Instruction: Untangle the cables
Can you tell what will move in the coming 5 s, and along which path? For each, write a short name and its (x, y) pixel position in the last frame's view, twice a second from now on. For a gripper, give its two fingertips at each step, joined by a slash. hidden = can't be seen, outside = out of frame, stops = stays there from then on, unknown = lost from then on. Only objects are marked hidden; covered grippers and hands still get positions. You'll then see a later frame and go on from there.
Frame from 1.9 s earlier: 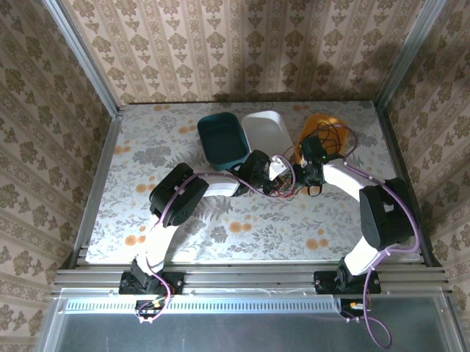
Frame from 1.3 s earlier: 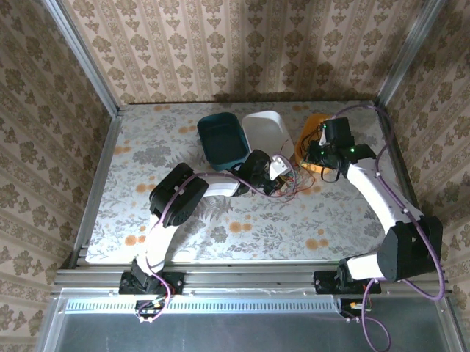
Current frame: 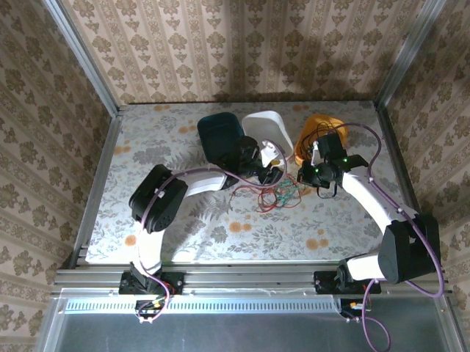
red cable: (261, 188) (261, 187) (261, 187) (265, 187) (261, 188) (255, 189) (254, 189) (254, 189) (254, 190) (252, 190) (250, 189)
green cable: (286, 191) (287, 189) (293, 177) (313, 167) (304, 180) (287, 190) (290, 187) (296, 185) (303, 184) (304, 190) (304, 190)
robot's left gripper: (279, 163)/(286, 173) (285, 174)/(287, 178) (284, 179)/(284, 180) (282, 181)/(282, 181) (266, 182)/(270, 187) (280, 166)/(285, 175) (277, 173)/(283, 181) (275, 179)/(275, 179) (267, 176)/(272, 181) (251, 173)/(260, 181) (230, 182)/(239, 189)
robot's right gripper: (299, 179)/(299, 179) (302, 171)/(302, 171) (306, 160)/(307, 160) (338, 145)/(338, 146) (318, 162)/(319, 162) (295, 165)/(296, 165) (298, 158)/(298, 158) (322, 169)/(322, 169) (326, 167)/(332, 172) (306, 171)/(325, 177) (294, 173)/(313, 176)

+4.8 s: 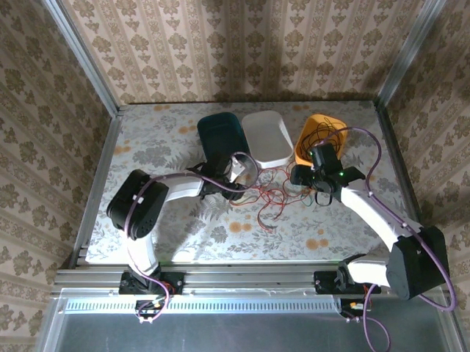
red cable: (251, 191) (249, 187) (250, 162) (254, 121) (262, 116) (269, 129) (270, 131) (266, 132) stops
robot's left gripper: (233, 183)/(242, 191) (235, 187)/(236, 187) (242, 139)/(243, 140) (229, 97)/(230, 97) (252, 111)/(252, 112) (253, 120)/(264, 125) (251, 153)/(262, 165) (217, 139)/(235, 144) (203, 145)/(222, 148) stops
robot's right gripper: (296, 175)/(316, 179) (294, 171)/(313, 175) (298, 168)/(317, 173) (298, 167)/(317, 173) (298, 167)/(316, 173) (295, 169)/(313, 175) (294, 171)/(313, 176) (272, 133)/(288, 139) (249, 126)/(262, 133) (250, 129)/(256, 132) (250, 124)/(256, 128)

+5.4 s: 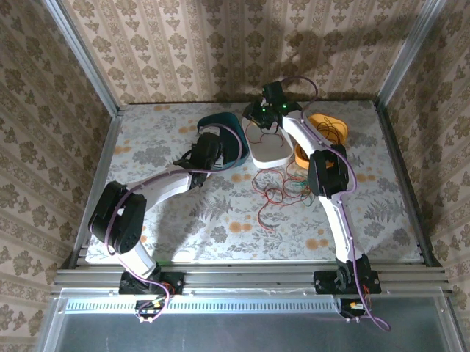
red cable: (272, 203) (272, 203) (272, 203) (272, 203) (272, 203) (272, 203) (272, 203) (272, 203) (272, 203) (271, 205) (268, 186)
robot's left gripper: (202, 147)/(221, 149) (202, 147)/(221, 150) (202, 147)/(221, 150) (202, 148)/(221, 150) (202, 148)/(221, 150) (202, 148)/(221, 150) (213, 148)/(231, 153) (250, 169)/(263, 181) (244, 168)/(257, 178) (252, 179)/(252, 179) (249, 157)/(249, 157)
robot's right gripper: (245, 116)/(251, 120) (247, 126)/(253, 130) (247, 122)/(251, 125) (249, 125)/(249, 125) (248, 107)/(249, 107) (250, 137)/(250, 138) (262, 132)/(268, 136) (277, 132)/(288, 137) (283, 148)/(294, 153) stops

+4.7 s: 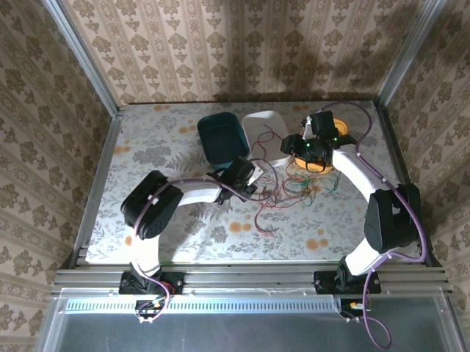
red cable: (269, 206) (267, 173) (265, 140) (263, 112) (265, 104) (267, 109) (268, 123) (267, 128) (266, 132) (266, 135) (265, 136)
thin red cable: (278, 185) (277, 181) (275, 177) (274, 176) (271, 181) stops
green cable: (308, 188) (304, 188) (300, 188) stops
robot's left gripper: (249, 184)/(249, 184) (246, 136)/(246, 137) (245, 91)/(245, 91) (255, 83)/(255, 84) (254, 79)/(255, 79) (259, 74)/(260, 74) (252, 109)/(252, 109) (249, 114)/(250, 114) (244, 125)/(258, 128) (268, 182)/(275, 197) (273, 188)/(275, 195)
robot's right gripper: (283, 148)/(294, 152) (289, 149)/(300, 155) (296, 149)/(307, 155) (284, 149)/(295, 154) (264, 166)/(277, 169) (283, 163)/(297, 167) (287, 161)/(301, 165) (289, 159)/(303, 163) (290, 158)/(304, 162) (291, 168)/(305, 174) (295, 167)/(309, 173)

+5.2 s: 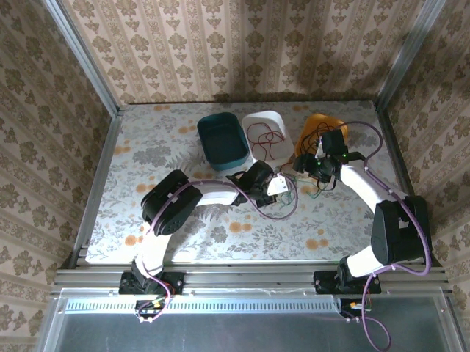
thin red cable: (271, 184) (274, 178) (279, 174) (276, 168) (274, 170) (272, 172) (268, 176) (256, 184) (249, 190) (253, 194) (256, 196)
green cable: (297, 188) (289, 186) (292, 183) (282, 181) (281, 183) (280, 186) stops
robot's left gripper: (275, 192)/(275, 192) (280, 170)/(280, 171) (281, 160)/(281, 161) (277, 148)/(278, 148) (273, 141)/(274, 142) (269, 145)/(269, 146) (271, 150)/(272, 150) (253, 120)/(254, 121) (209, 80)/(210, 80) (254, 164)/(259, 174) (248, 173)/(255, 185)
robot's right gripper: (297, 167)/(311, 173) (296, 166)/(309, 173) (303, 165)/(316, 172) (280, 178)/(293, 183) (290, 173)/(304, 178) (294, 163)/(307, 172) (270, 181)/(285, 185) (271, 183)/(287, 187) (273, 182)/(287, 187) (276, 182)/(291, 188) (278, 183)/(292, 188)

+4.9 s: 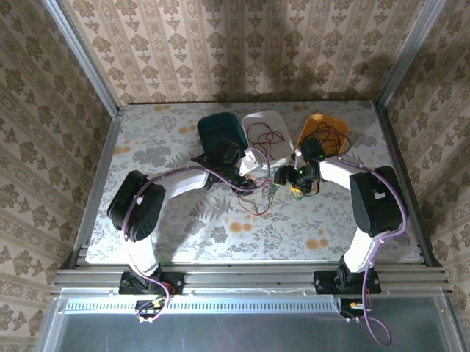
thin red cable: (256, 196) (257, 196) (260, 183) (272, 145) (271, 137) (267, 135) (265, 127) (266, 132) (268, 137) stops
green cable: (281, 191) (281, 188) (286, 188) (287, 188) (290, 186) stops
robot's left gripper: (248, 174)/(255, 187) (253, 180)/(255, 183) (258, 157)/(258, 157) (266, 126)/(266, 127) (261, 115)/(262, 115) (248, 125)/(249, 125) (245, 112)/(245, 112) (248, 118)/(249, 118) (255, 128)/(256, 129) (254, 127)/(269, 136) (276, 163)/(286, 178)
robot's right gripper: (277, 182)/(291, 188) (278, 183)/(293, 188) (281, 183)/(296, 189) (282, 182)/(297, 188) (295, 162)/(310, 169) (303, 159)/(318, 168) (302, 160)/(318, 168) (302, 160)/(318, 168) (302, 162)/(318, 170) (301, 172)/(317, 180) (301, 193)/(317, 200)

